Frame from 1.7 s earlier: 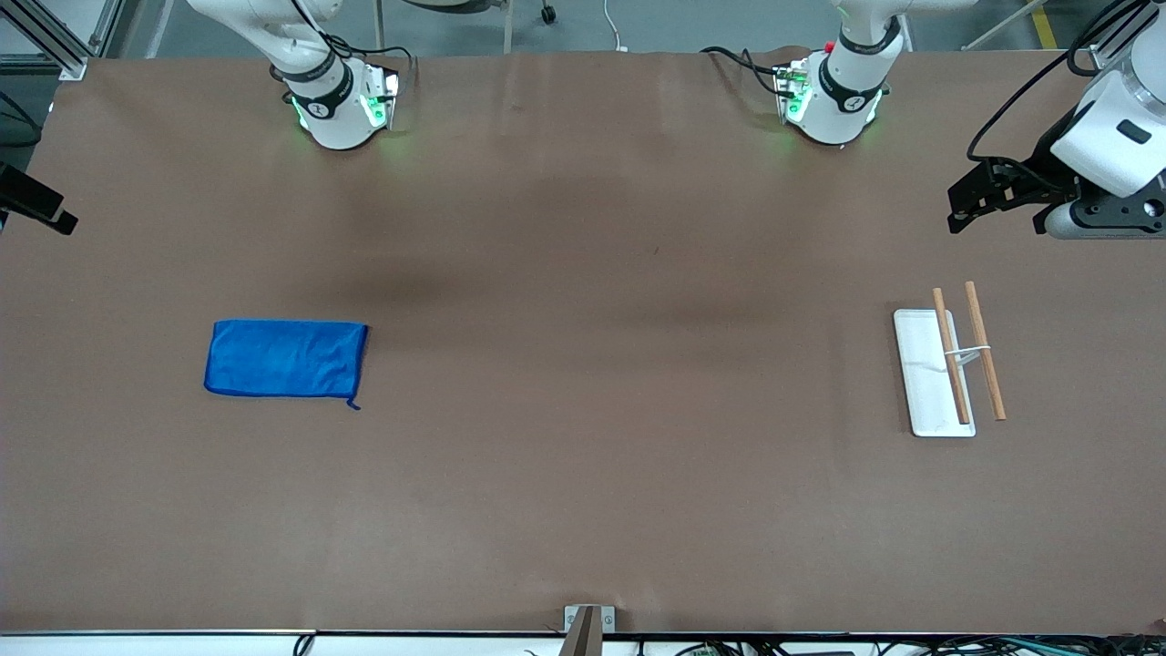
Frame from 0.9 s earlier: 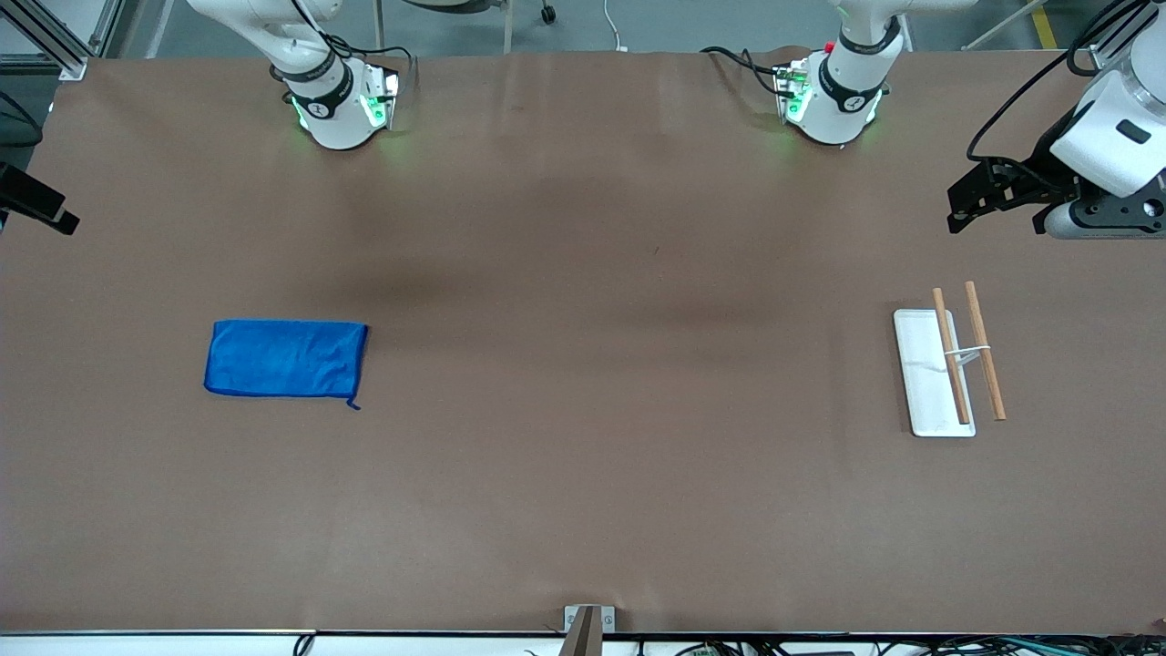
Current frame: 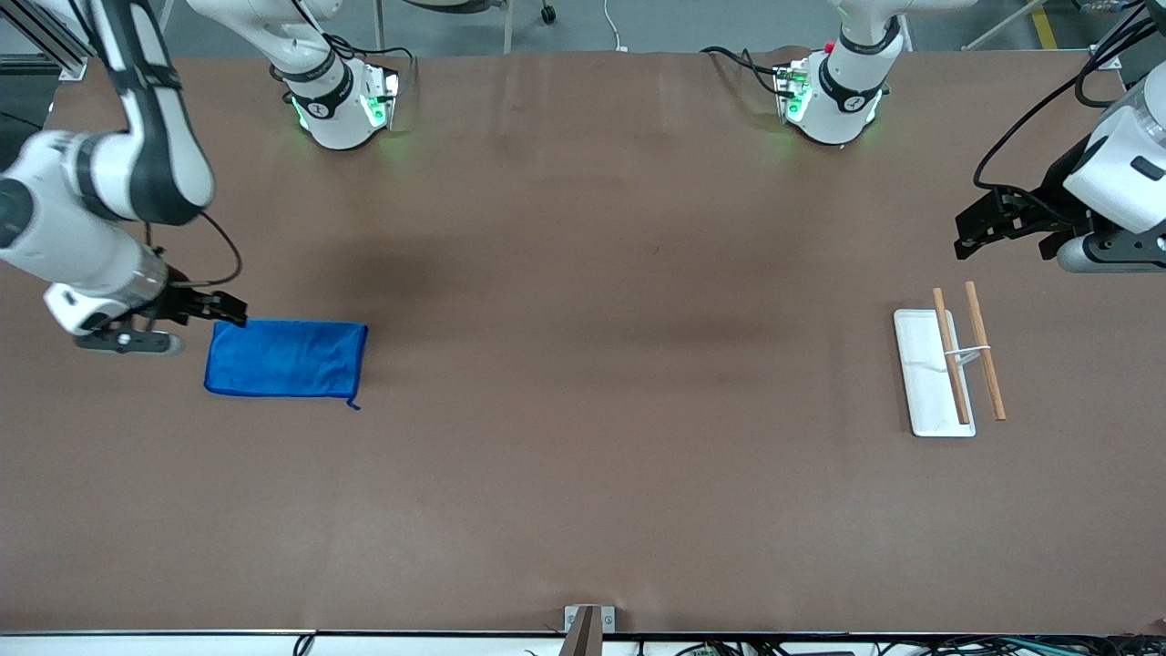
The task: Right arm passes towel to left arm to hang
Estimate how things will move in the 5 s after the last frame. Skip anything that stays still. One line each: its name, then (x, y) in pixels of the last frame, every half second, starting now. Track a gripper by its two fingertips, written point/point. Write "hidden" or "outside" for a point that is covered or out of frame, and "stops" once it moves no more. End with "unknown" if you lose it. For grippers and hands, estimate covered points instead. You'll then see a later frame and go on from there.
blue towel: (286, 359) (286, 359) (286, 359) (285, 359) (287, 358) (292, 338) (364, 313) (472, 291) (570, 257) (639, 211) (668, 191)
robot's left gripper: (960, 252)/(1038, 252) (968, 241)/(1047, 242) (966, 240)/(1045, 240) (964, 239)/(1043, 240) (964, 239)/(1043, 240) (962, 239)/(1040, 240) (922, 232)/(999, 242) (861, 219)/(931, 239) (782, 220)/(835, 244) (717, 194)/(746, 219) (710, 188)/(718, 210)
robot's right gripper: (184, 318)/(238, 321) (238, 340)/(285, 341) (245, 346)/(289, 348) (257, 349)/(285, 351) (268, 351)/(272, 351) (259, 330)/(263, 330) (323, 305)/(327, 304) (456, 277)/(459, 276) (564, 242)/(567, 241) (633, 196)/(635, 195) (660, 178)/(661, 177)

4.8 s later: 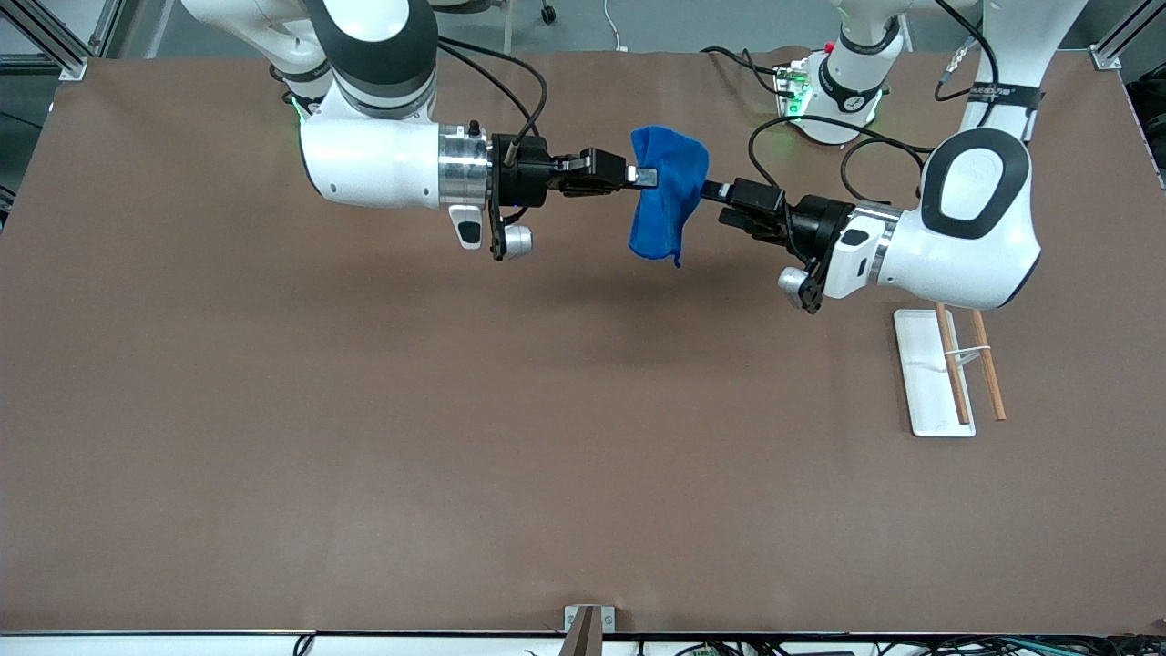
blue towel: (667, 191) (670, 191) (673, 191) (674, 192) (675, 192) (676, 193) (697, 212) (730, 240) (772, 266) (855, 282) (914, 323)
robot's left gripper: (704, 188)/(720, 212) (720, 180)/(715, 201) (725, 171)/(707, 192) (714, 171)/(697, 189) (708, 178)/(693, 191) (695, 187)/(695, 187) (697, 192)/(697, 192) (723, 204)/(723, 205) (782, 229)/(783, 230) (873, 260)/(874, 260) (956, 299)/(958, 299)
robot's right gripper: (655, 179)/(657, 178) (661, 178)/(663, 177) (662, 179)/(664, 178) (666, 177)/(668, 175) (666, 176)/(668, 175) (666, 177)/(668, 175) (666, 177)/(668, 176) (600, 225)/(624, 213) (415, 284)/(468, 276) (229, 296)/(289, 306) (76, 229)/(143, 244)

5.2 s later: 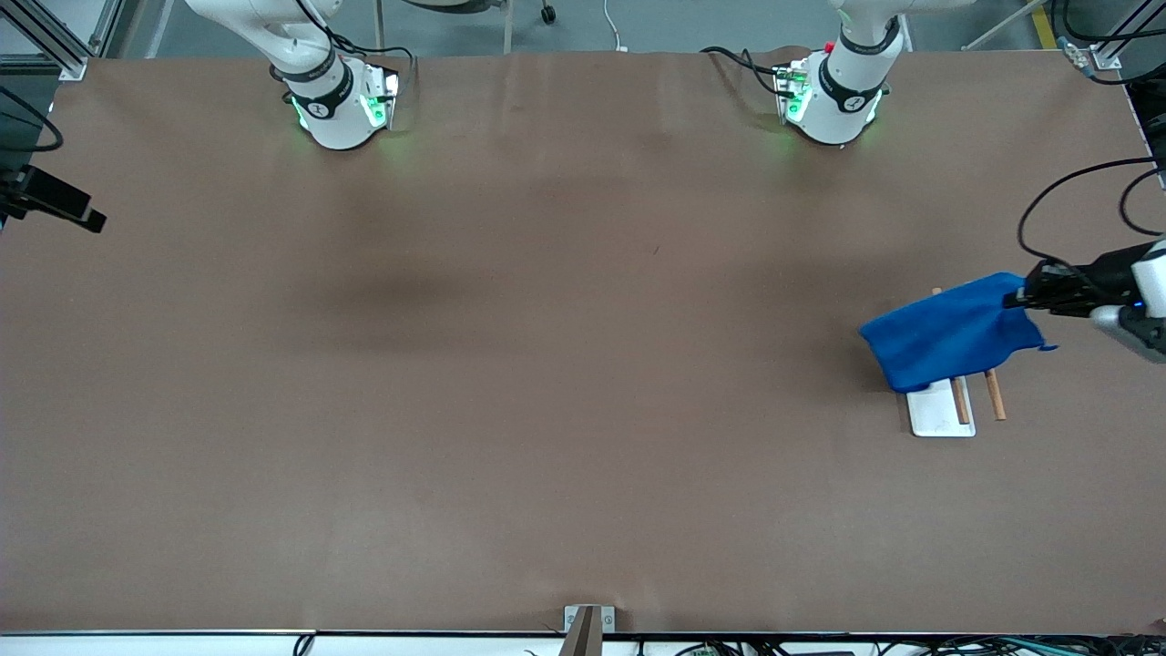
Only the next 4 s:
blue towel: (953, 332) (992, 330) (946, 338) stops
robot's left gripper: (1004, 303)/(1006, 303) (1063, 307)/(1064, 307) (1065, 297)/(1089, 309) (1085, 305)/(1132, 317) (1004, 307)/(1067, 315) (966, 263)/(1040, 265) (990, 222)/(1068, 223) stops
robot's right gripper: (31, 212)/(101, 225) (19, 213)/(90, 226) (21, 218)/(90, 231) outside/(74, 223) stops

